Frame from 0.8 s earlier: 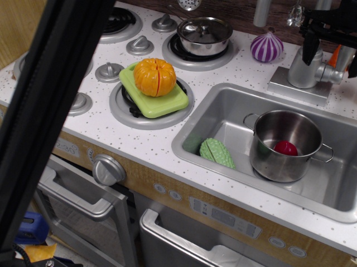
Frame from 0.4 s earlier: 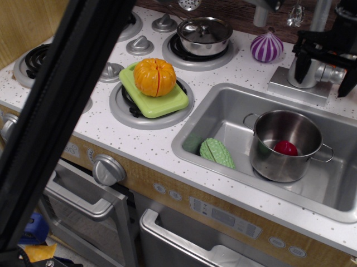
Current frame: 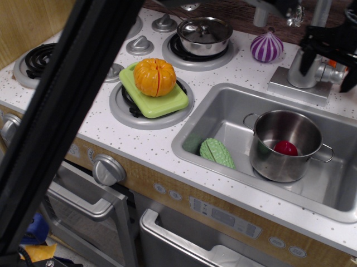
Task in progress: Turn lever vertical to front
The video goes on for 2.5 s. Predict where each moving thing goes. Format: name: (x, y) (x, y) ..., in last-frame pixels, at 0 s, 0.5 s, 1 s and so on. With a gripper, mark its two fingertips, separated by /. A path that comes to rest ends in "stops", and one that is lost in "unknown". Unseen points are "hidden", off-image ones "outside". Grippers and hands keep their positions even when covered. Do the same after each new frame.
gray faucet lever: (341, 63) (342, 63) (343, 60) (342, 61) (338, 67) (336, 71)
black gripper: (303, 75)/(343, 92) (328, 66)/(354, 72) (330, 55)/(356, 62) (330, 55)/(356, 62) (327, 69)/(350, 76) (324, 81)/(345, 88)

